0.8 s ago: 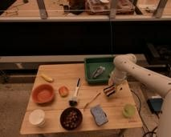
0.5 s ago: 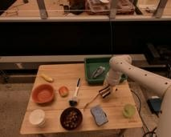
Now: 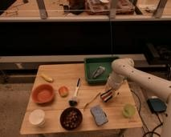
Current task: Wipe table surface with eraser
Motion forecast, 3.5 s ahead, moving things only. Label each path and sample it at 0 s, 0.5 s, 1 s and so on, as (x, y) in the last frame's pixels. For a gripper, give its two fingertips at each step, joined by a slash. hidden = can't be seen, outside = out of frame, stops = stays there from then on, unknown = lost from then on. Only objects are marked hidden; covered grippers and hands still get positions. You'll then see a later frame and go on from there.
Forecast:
striped eraser: (107, 96) (114, 98) (118, 96) (122, 94) (117, 90) (110, 91) (107, 95) (110, 97)
robot's right gripper: (108, 93)/(107, 92) (115, 95)/(114, 95) (121, 95)/(120, 95) (123, 91)/(122, 91) (119, 88)/(119, 87) (111, 88)/(110, 88) (108, 92)/(108, 92) (112, 95)/(111, 94)

